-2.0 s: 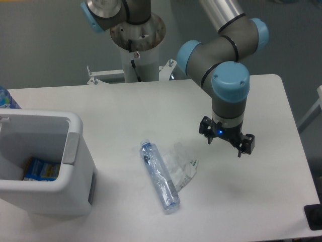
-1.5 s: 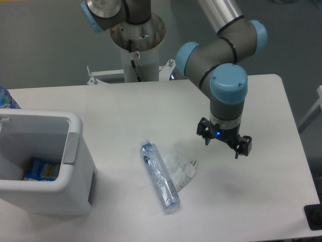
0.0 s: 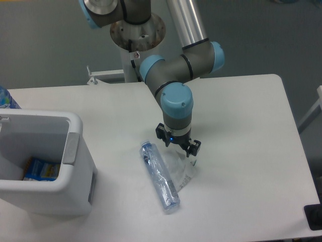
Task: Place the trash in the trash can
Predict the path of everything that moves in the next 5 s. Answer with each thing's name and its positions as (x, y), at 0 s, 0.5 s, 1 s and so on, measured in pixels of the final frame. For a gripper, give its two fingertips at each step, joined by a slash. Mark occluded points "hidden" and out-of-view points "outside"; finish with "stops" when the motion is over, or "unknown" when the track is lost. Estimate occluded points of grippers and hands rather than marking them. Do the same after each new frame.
crumpled white plastic wrapper: (181, 166) (183, 166) (185, 167) (186, 170) (185, 186) (171, 191) (133, 185) (85, 169) (50, 161) (38, 158) (51, 170)
gripper: (189, 154)/(168, 144) (183, 153)/(177, 151) (185, 152)/(185, 152) (197, 154)/(197, 154) (197, 167)/(197, 167) (191, 175)/(191, 175) (152, 165)/(152, 165) (103, 148)/(103, 148) (72, 137)/(71, 137) (63, 137)/(35, 127) (83, 137)/(42, 124)

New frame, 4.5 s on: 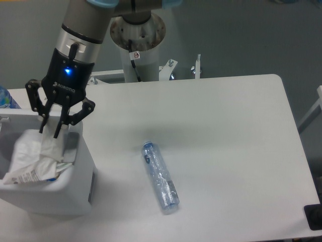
crumpled white plastic wrapper: (38, 158) (51, 170) stops
gripper: (63, 137)/(35, 127) (83, 137)/(42, 124) (147, 158)/(107, 151) (193, 184)/(160, 186) (199, 192)/(168, 195) (189, 196)/(159, 199) (184, 192)/(156, 195) (184, 196)/(156, 199) (183, 198)/(161, 202) (180, 200)/(163, 203) (180, 202)/(165, 205)

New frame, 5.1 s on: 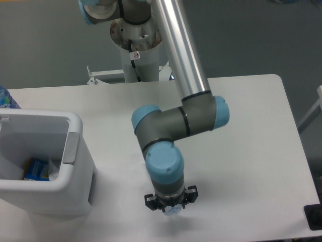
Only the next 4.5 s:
clear plastic bottle: (162, 180) (159, 177) (157, 173) (137, 165) (87, 164) (43, 168) (51, 157) (58, 153) (59, 151) (60, 150)
gripper: (181, 206)/(165, 209) (189, 207)/(171, 211) (195, 196)/(174, 199) (184, 180)/(160, 179) (129, 182)/(100, 177) (60, 193)/(30, 186) (50, 192)/(3, 177) (103, 196)/(56, 186) (204, 187)/(169, 183) (233, 175)/(200, 172)

